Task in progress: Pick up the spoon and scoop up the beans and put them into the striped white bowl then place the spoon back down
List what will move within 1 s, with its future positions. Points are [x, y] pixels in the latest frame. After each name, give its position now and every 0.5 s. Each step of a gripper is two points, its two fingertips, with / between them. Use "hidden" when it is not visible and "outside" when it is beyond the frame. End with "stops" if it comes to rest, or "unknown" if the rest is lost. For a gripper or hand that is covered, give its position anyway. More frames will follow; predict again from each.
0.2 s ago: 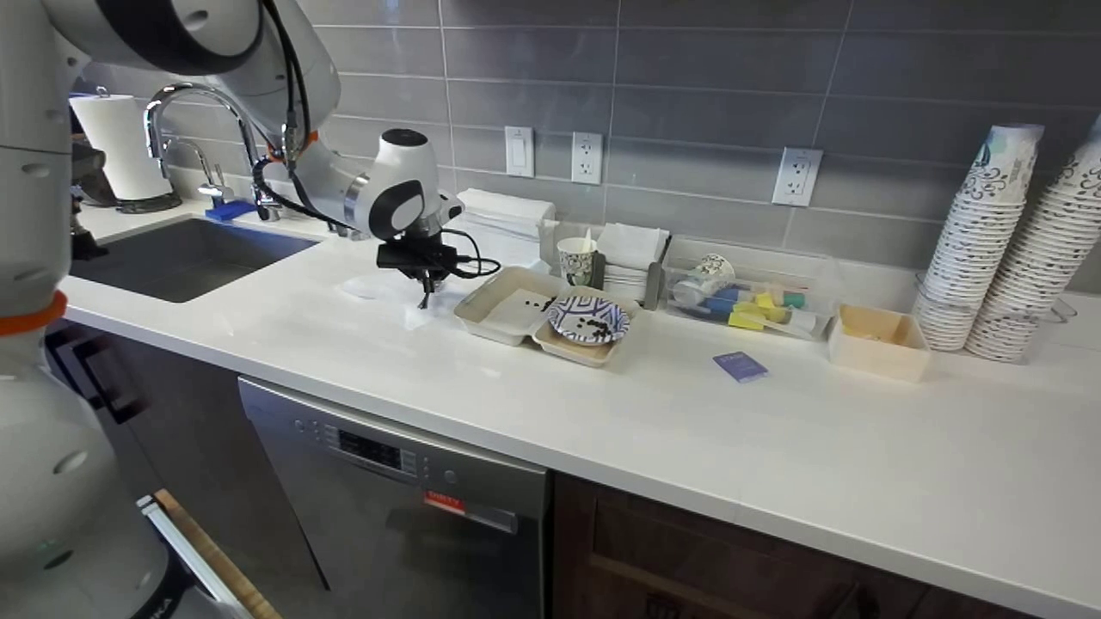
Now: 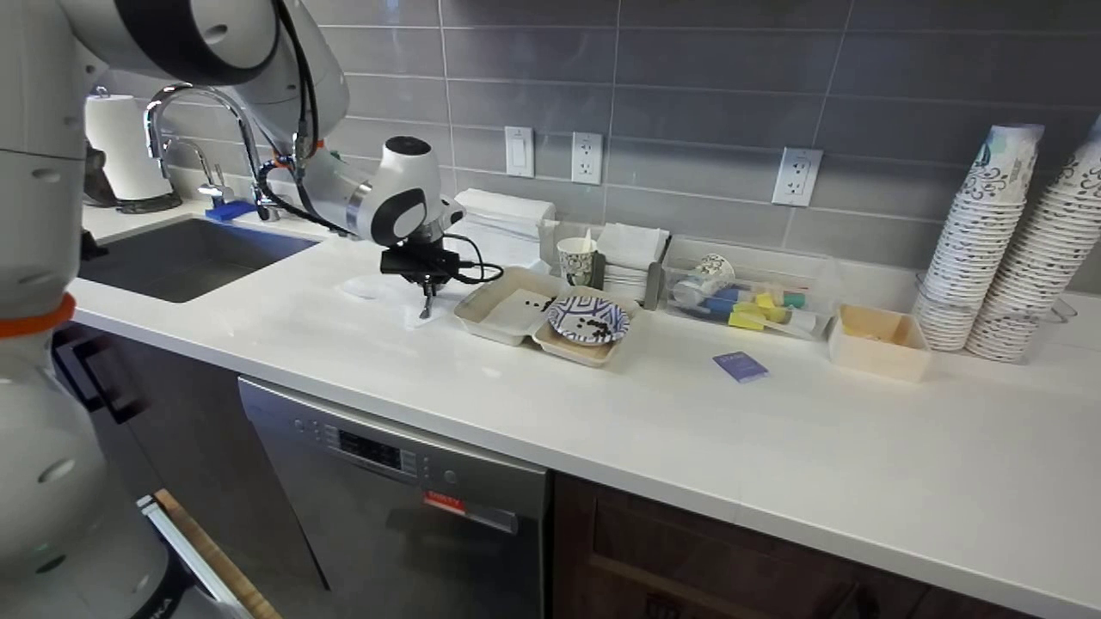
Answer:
gripper: [434, 292]/[428, 292] [448, 270]/[418, 269] [455, 255]/[411, 251]

